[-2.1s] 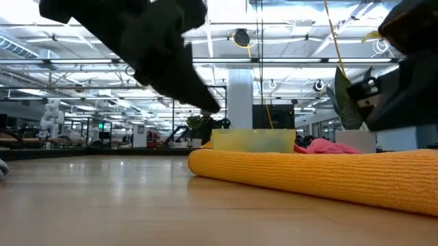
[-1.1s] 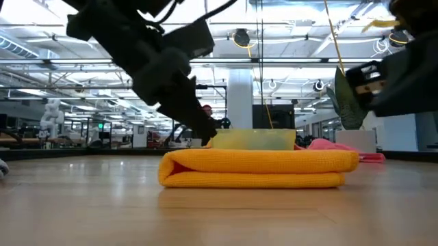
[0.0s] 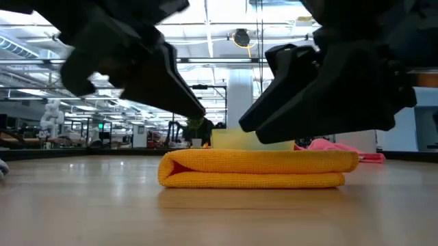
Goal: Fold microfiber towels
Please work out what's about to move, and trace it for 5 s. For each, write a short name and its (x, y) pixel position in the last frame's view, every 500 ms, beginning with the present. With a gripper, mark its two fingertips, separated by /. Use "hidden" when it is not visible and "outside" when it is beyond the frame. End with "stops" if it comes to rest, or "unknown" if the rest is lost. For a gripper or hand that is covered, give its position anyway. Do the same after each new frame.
orange microfiber towel: (257, 168) (257, 168) (264, 157) (269, 153) (275, 136) (280, 132) (299, 127) (302, 136) (297, 149) stops
robot's left gripper: (201, 111)/(200, 113) (173, 141)/(173, 144) (204, 130)/(203, 131) (196, 164)/(193, 167) (202, 167)/(199, 171) (214, 159)/(213, 162) (222, 159)/(219, 163) (216, 163)/(215, 166) (224, 162)/(224, 165) (219, 91)/(219, 91) (240, 69)/(239, 66)
robot's right gripper: (260, 137)/(247, 128) (257, 187)/(244, 170) (268, 145)/(266, 144) (276, 140)/(275, 140) (261, 78)/(261, 79) (278, 87)/(277, 87) (284, 79)/(283, 80) (281, 91)/(281, 92) (260, 125)/(260, 125) (262, 129)/(262, 129) (255, 123)/(255, 123)

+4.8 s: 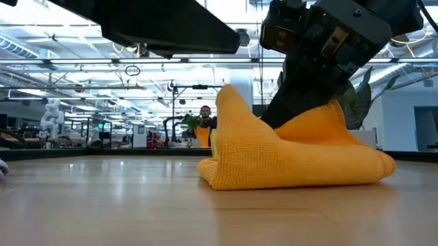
orange microfiber towel: (296, 152) (293, 152) (304, 157) (307, 159) (300, 160) (294, 161) (279, 164) (261, 160) (261, 156) (260, 160) (259, 164)
robot's left gripper: (235, 42)/(234, 38) (228, 108)/(228, 107) (215, 128)/(215, 129) (232, 97)/(233, 95) (235, 157)/(237, 158) (223, 170)/(224, 172) (211, 161)/(212, 162) (236, 104)/(237, 103) (202, 142)/(203, 142) (204, 128)/(206, 128) (186, 165)/(187, 166)
robot's right gripper: (261, 129)/(261, 129) (255, 123)/(255, 123) (271, 142)/(271, 142) (272, 144)/(270, 147) (272, 144)/(270, 147) (285, 90)/(283, 97) (313, 157)/(312, 158) (294, 130)/(293, 130) (293, 87)/(293, 87) (291, 93)/(290, 93) (290, 162)/(290, 162)

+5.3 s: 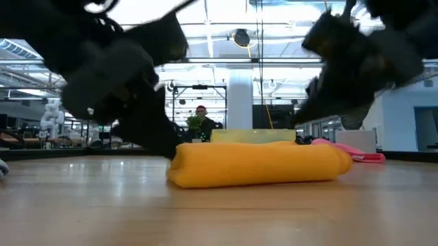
orange microfiber towel: (259, 164) (258, 163) (257, 163) (257, 163) (257, 163) (252, 133) (248, 104) (244, 82) (237, 86) (233, 128) (236, 133)
robot's left gripper: (189, 161)/(190, 162) (209, 129)/(210, 130) (192, 158)/(193, 159) (195, 152)/(196, 153) (197, 152)/(198, 152) (198, 151)/(199, 152) (190, 147)/(190, 148) (155, 123)/(154, 123) stops
robot's right gripper: (291, 126)/(291, 127) (338, 145)/(338, 145) (284, 147)/(284, 147) (299, 60)/(298, 62) (285, 126)/(257, 113) (262, 186)/(245, 165) (255, 168)/(254, 167) (246, 28)/(246, 29) (235, 60)/(235, 60) (229, 108)/(229, 108) (238, 120)/(238, 120)

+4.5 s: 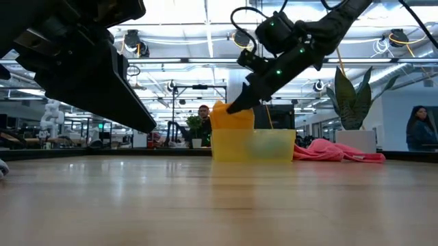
orange microfiber towel: (233, 128) (236, 133) (239, 137) (238, 140) (237, 142) (241, 144) (244, 146) stops
robot's left gripper: (153, 126)/(151, 126) (154, 124)/(152, 125) (156, 123)/(155, 123) (157, 122)/(156, 123) (170, 121)/(170, 121) (169, 120)/(168, 121) (169, 120)/(169, 121) (169, 120)/(169, 121) (145, 124)/(143, 124) outside outside
robot's right gripper: (229, 108)/(229, 108) (238, 120)/(238, 120) (241, 122)/(241, 124) (244, 111)/(245, 113) (237, 127)/(237, 127) (244, 125)/(243, 127) (235, 115)/(236, 116) (233, 123)/(233, 124) (235, 138)/(235, 138) (244, 90)/(244, 90) (298, 67)/(298, 67)

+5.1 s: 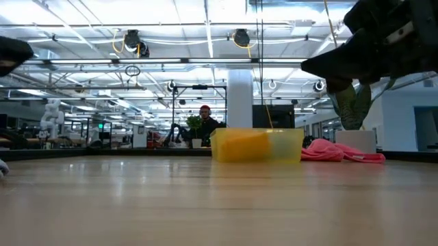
grey waffle towel: (2, 169) (32, 154) (62, 138) (92, 123) (137, 132) (117, 143) (118, 146) (120, 149) (145, 137) (170, 124) (219, 116)
robot's left gripper: outside outside (45, 145)/(43, 145) outside outside (106, 14)/(106, 15) (106, 24)/(106, 24) (108, 29)/(108, 29) (106, 31)/(106, 31) (96, 22)/(96, 22) outside
robot's right gripper: (302, 64)/(302, 64) (304, 66)/(304, 66) (304, 61)/(304, 61) (303, 54)/(303, 54) (311, 53)/(311, 53) (265, 91)/(256, 96) (300, 146)/(265, 117) (259, 142)/(231, 107) (193, 138)/(191, 112) (227, 52)/(226, 52) outside

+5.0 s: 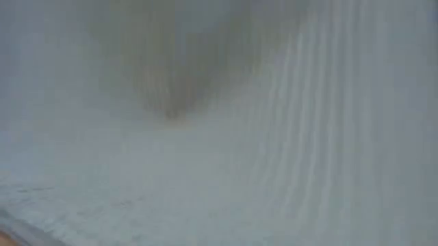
grey waffle towel: (219, 116) (240, 34) (219, 92) (219, 123) (218, 140) (219, 147) (221, 154) (222, 161) (220, 159) (217, 157) (216, 150)
robot's left gripper: outside outside outside outside (111, 76)/(112, 77) (115, 85)/(116, 86) (125, 113)/(125, 113) (139, 140)/(139, 141) (143, 125)/(143, 125) (113, 101)/(113, 101) (64, 83)/(64, 83)
robot's right gripper: outside outside outside outside (341, 61)/(341, 61) (331, 83)/(331, 83) (313, 100)/(313, 100) (312, 111)/(312, 111) (315, 121)/(315, 121) (334, 116)/(334, 116) (359, 83)/(359, 83)

